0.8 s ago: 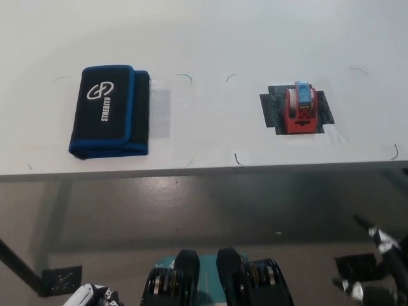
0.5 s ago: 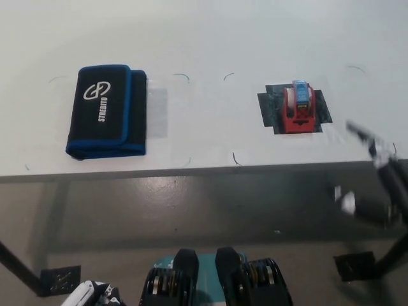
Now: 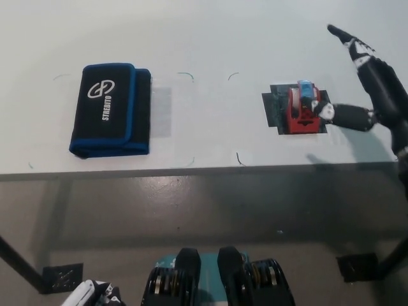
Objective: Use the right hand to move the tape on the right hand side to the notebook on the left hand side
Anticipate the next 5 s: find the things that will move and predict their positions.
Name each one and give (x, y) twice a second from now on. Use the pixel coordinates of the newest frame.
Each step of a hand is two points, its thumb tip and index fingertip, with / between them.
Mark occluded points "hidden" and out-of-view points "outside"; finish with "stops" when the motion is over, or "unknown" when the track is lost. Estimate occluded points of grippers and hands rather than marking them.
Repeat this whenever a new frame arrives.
red tape dispenser: (302, 108) (302, 108) (302, 108) (302, 108) (302, 108) (302, 108) (275, 116) (238, 122) (213, 127) (203, 129) (196, 131)
right robot hand: (303, 101)/(329, 27) (280, 66)/(295, 20) (292, 68)/(309, 22) (320, 91)/(337, 53) (333, 118)/(350, 86) (326, 120)/(340, 89) (254, 110)/(277, 86) (221, 110)/(241, 87) (199, 111)/(218, 88) (187, 114)/(206, 90) (180, 116)/(199, 91)

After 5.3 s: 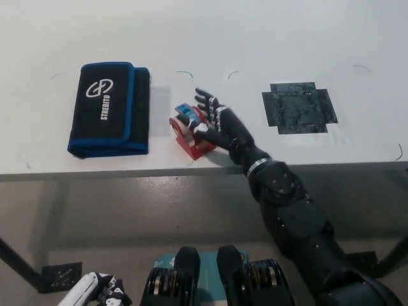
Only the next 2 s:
right robot hand: (178, 116)/(196, 90) (261, 78)/(281, 35) (312, 145)/(339, 79) (326, 258)/(351, 190) (322, 278)/(346, 212)

